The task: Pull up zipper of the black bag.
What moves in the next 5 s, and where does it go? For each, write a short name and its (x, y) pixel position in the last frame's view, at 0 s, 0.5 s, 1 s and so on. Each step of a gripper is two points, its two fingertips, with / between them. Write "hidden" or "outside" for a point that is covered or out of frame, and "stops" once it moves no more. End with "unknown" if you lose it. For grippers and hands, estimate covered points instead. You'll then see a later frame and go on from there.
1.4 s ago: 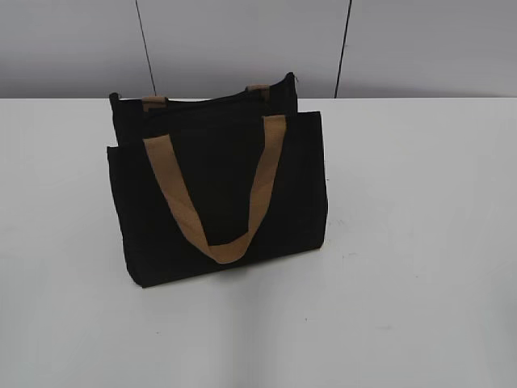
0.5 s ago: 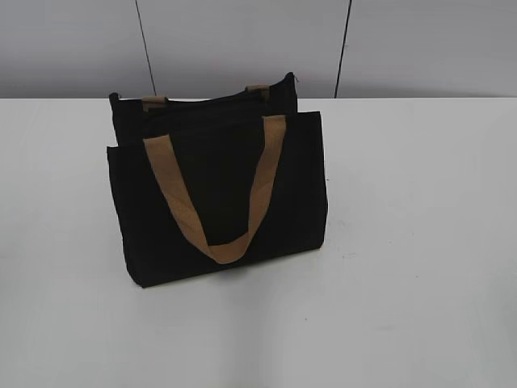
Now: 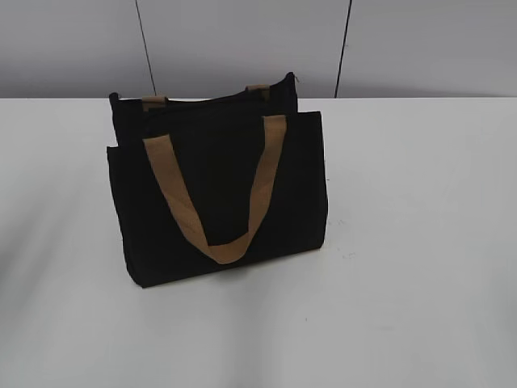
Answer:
robot's left gripper: outside outside/(19, 138) (89, 213)/(108, 221) (108, 206)/(132, 216) (130, 209)/(145, 215) (131, 208)/(143, 213) (134, 209)/(139, 211) (108, 177)/(109, 177) (69, 118)/(70, 119) (64, 107)/(65, 108) (67, 89)/(68, 89)

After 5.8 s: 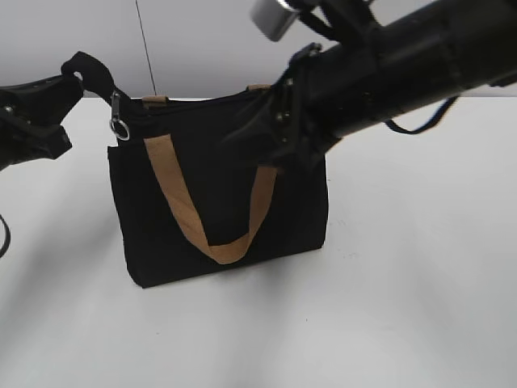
metal zipper pull with ring: (119, 117) (119, 117) (119, 117) (120, 116) (120, 117) (120, 117) (135, 115) (191, 111) (250, 104) (270, 108) (275, 116)
robot's left gripper: (74, 86)/(75, 86) (74, 86)/(75, 86) (73, 84)/(74, 84) (79, 78)/(80, 79) (79, 78)/(80, 79) (75, 97)/(76, 97) (57, 155)/(58, 156) (55, 167)/(56, 168) (54, 169)/(55, 169) (42, 176)/(53, 177) outside/(27, 188)
robot's right gripper: (221, 155)/(235, 130) (126, 135)/(142, 112) (121, 139)/(135, 125) (116, 133)/(131, 121) (123, 131)/(129, 127) (125, 125)/(125, 125) (133, 125)/(133, 125) (196, 107)/(196, 107) (282, 96)/(282, 96) (278, 110)/(288, 110) (320, 142)/(336, 133)

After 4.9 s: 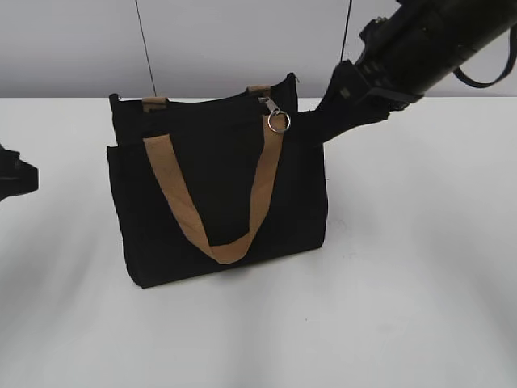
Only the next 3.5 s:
robot's left gripper: (3, 182)/(38, 180) outside outside stops
robot's right gripper: (308, 138)/(324, 130) (408, 169)/(429, 154) outside outside stops

